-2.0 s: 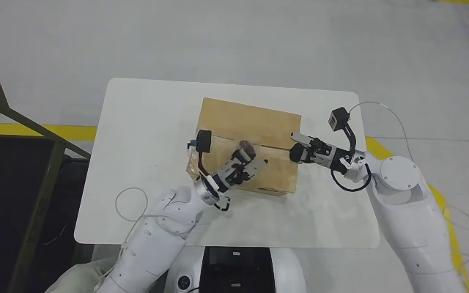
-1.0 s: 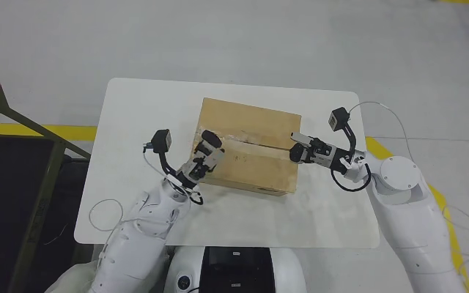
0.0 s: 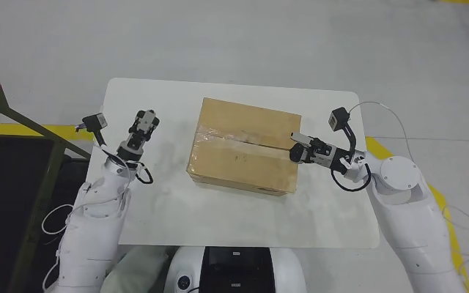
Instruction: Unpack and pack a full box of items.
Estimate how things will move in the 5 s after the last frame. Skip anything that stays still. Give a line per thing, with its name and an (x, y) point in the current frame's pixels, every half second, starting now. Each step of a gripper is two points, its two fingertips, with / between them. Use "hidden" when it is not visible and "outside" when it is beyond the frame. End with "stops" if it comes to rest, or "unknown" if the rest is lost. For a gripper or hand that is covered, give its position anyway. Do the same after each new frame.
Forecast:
robot's left gripper: (153, 110)/(152, 114) (137, 100)/(137, 98) (118, 91)/(120, 82) stops
robot's right gripper: (292, 134)/(291, 151) (292, 134)/(291, 151) (292, 134)/(291, 151) (292, 134)/(291, 151) (293, 134)/(291, 150) (274, 127)/(276, 142) (256, 126)/(268, 136) (245, 130)/(265, 133) (233, 132)/(262, 124) (235, 140)/(266, 128) (238, 141)/(272, 127)

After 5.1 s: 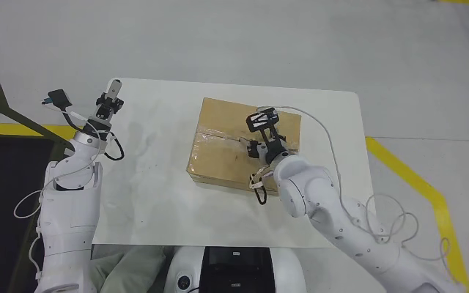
robot's right gripper: (238, 141)/(273, 127) (249, 139)/(291, 131) (267, 142)/(311, 142) (295, 137)/(340, 147) (287, 128)/(330, 136) (249, 124)/(268, 126) (227, 130)/(227, 130) (221, 128)/(221, 128) (212, 125)/(212, 126) (191, 127)/(191, 128) (196, 132)/(197, 132)

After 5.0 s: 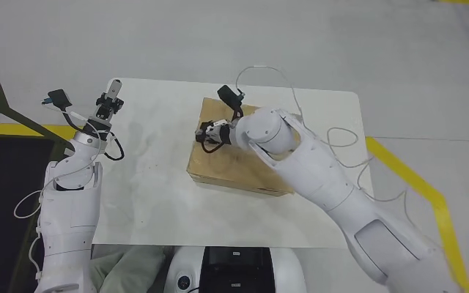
robot's right gripper: (196, 132)/(197, 132) (212, 132)/(213, 133) (230, 136)/(230, 137) (249, 137)/(249, 137) (264, 141)/(265, 141) (283, 146)/(283, 147) (300, 147)/(300, 147) (312, 145)/(312, 145) (338, 134)/(338, 134) (370, 119)/(370, 120) (385, 103)/(374, 126)

